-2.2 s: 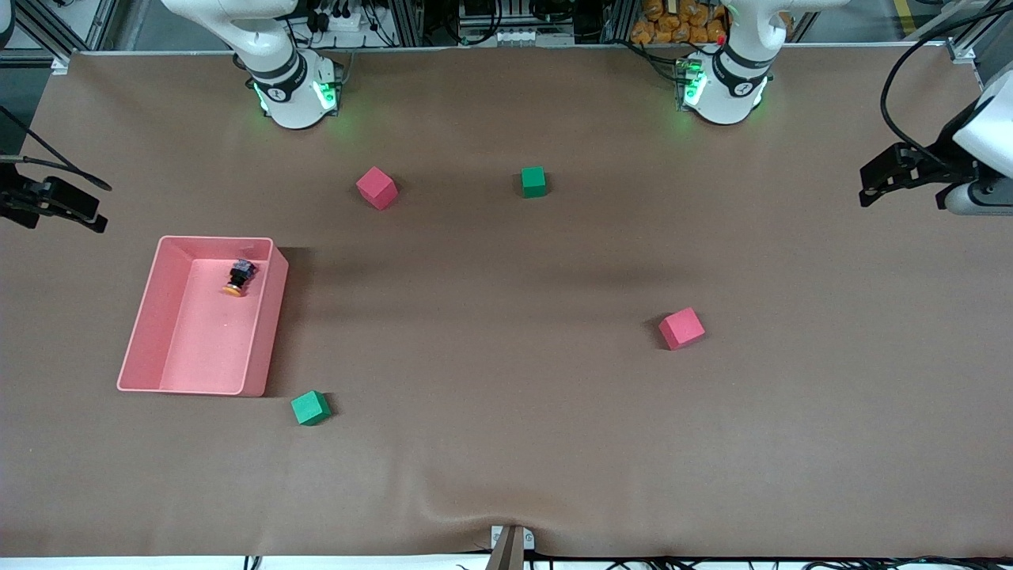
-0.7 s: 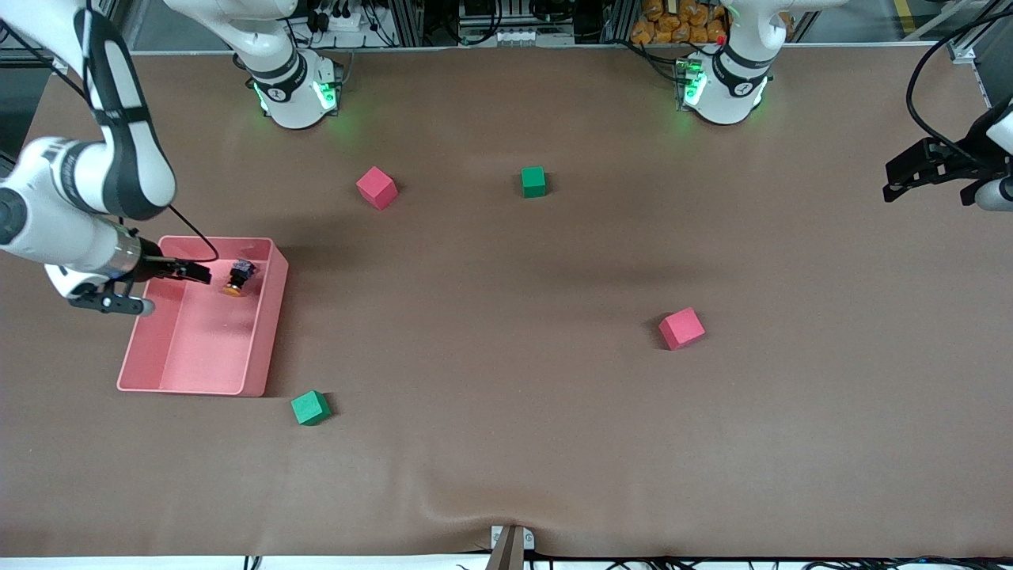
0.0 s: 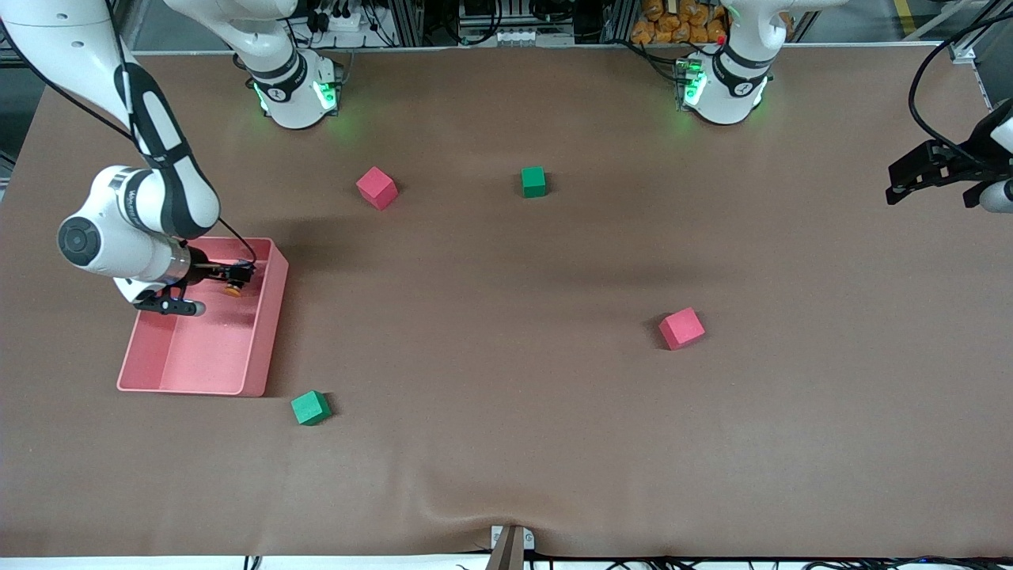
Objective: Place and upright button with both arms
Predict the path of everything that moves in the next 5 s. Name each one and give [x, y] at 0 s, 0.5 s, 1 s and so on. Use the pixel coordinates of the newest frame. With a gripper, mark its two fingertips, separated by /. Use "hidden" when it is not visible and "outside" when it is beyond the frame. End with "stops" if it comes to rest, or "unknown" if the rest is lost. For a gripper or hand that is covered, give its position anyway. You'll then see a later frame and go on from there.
black push button with orange cap: [239, 277] [239, 277] [239, 277] [239, 277] [216, 281] [204, 291] [293, 298] [412, 303] [517, 303] [561, 293] [559, 299]
robot's right gripper: [208, 273]/[245, 277] [221, 273]/[257, 277] [226, 278]/[260, 281] [234, 280]/[251, 281] [218, 286]/[235, 287] [193, 294]/[212, 292] [303, 309]/[323, 303] [425, 326]/[444, 322] [507, 317]/[525, 313] [549, 302]/[570, 298] [534, 304]/[577, 299]

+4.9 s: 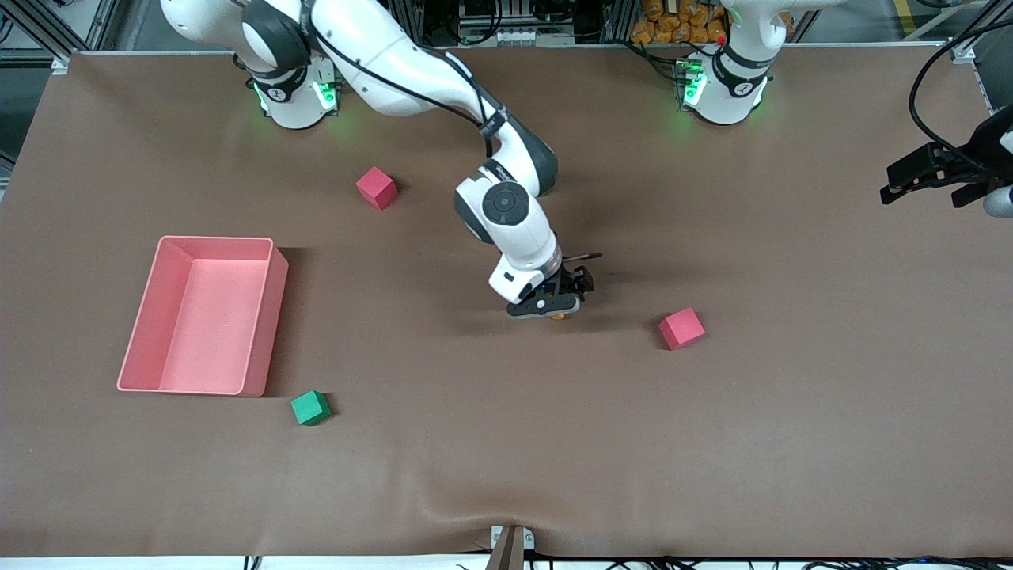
robot's left gripper: [886, 199]/[952, 201] [883, 199]/[950, 201] [862, 205]/[927, 209] [813, 231]/[876, 239] [702, 264]/[756, 282] [596, 299]/[642, 314] [545, 291]/[588, 302] [539, 286]/[577, 297] [543, 287]/[575, 295] [552, 289]/[569, 293] [543, 294]/[561, 294]
robot's right gripper: [541, 303]/[582, 297] [440, 313]/[490, 309] [234, 277]/[289, 278] [76, 216]/[133, 216] [60, 196]/[118, 197] [52, 185]/[112, 187] [38, 182]/[103, 185] [24, 182]/[91, 184] [31, 194]/[99, 194] stops

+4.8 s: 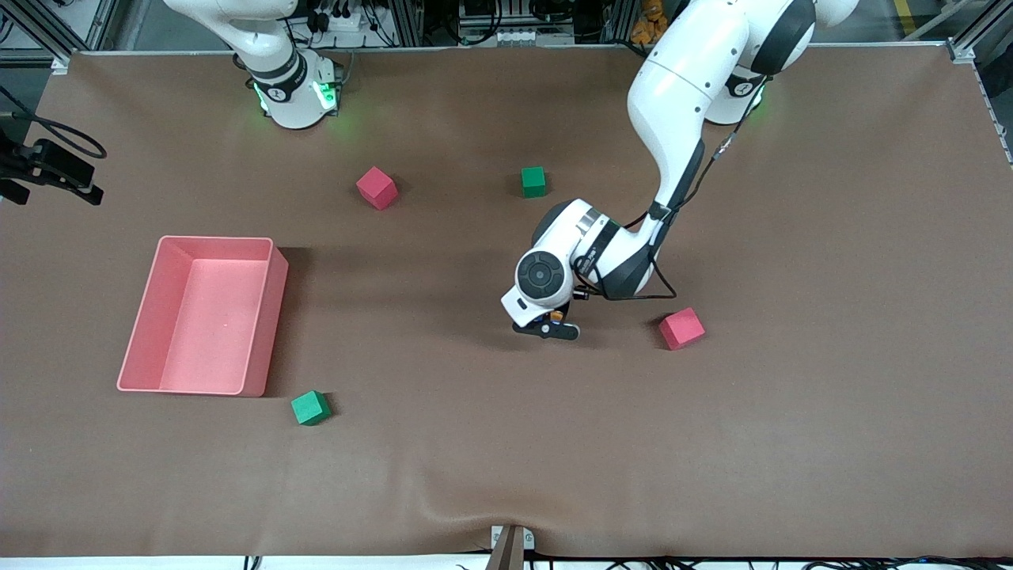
black push button with orange cap: [559, 301] [557, 304] [549, 309] [533, 311] [523, 317] [516, 330] [508, 325] stops
robot's left gripper: [548, 291]/[565, 293] [539, 298]/[558, 295] [526, 304]/[543, 297] [518, 310]/[533, 300] [514, 325]/[531, 316] [506, 340]/[524, 334] [501, 337]/[519, 332] [491, 334]/[525, 325] [459, 301]/[498, 287] [445, 251]/[489, 233] [519, 251]/[573, 232]

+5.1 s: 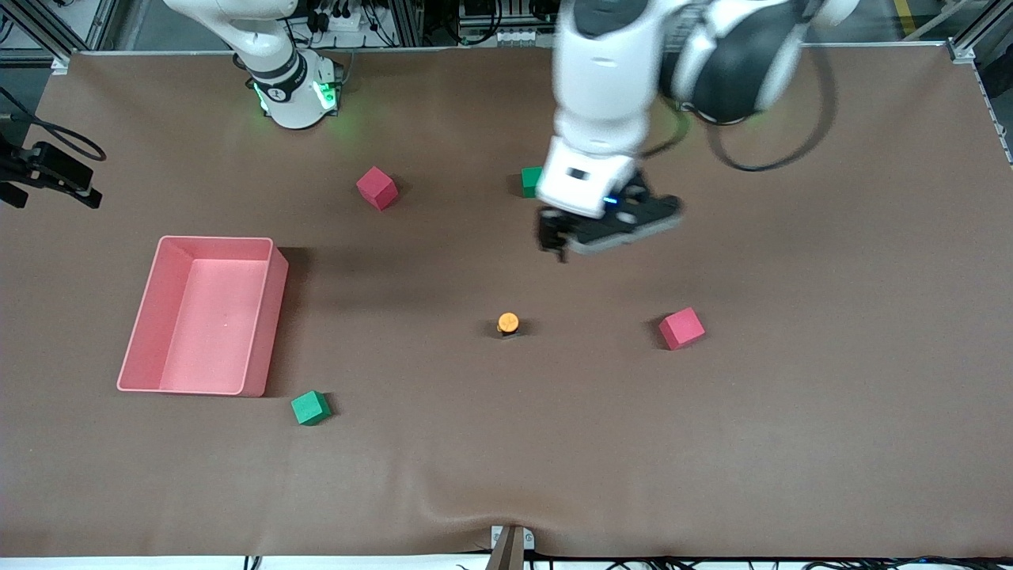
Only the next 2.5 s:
robot's left gripper: [563, 260]/[621, 241] [705, 291]/[769, 285] [791, 288]/[858, 290] [855, 255]/[926, 257] [847, 219]/[916, 220] [849, 188]/[918, 188]

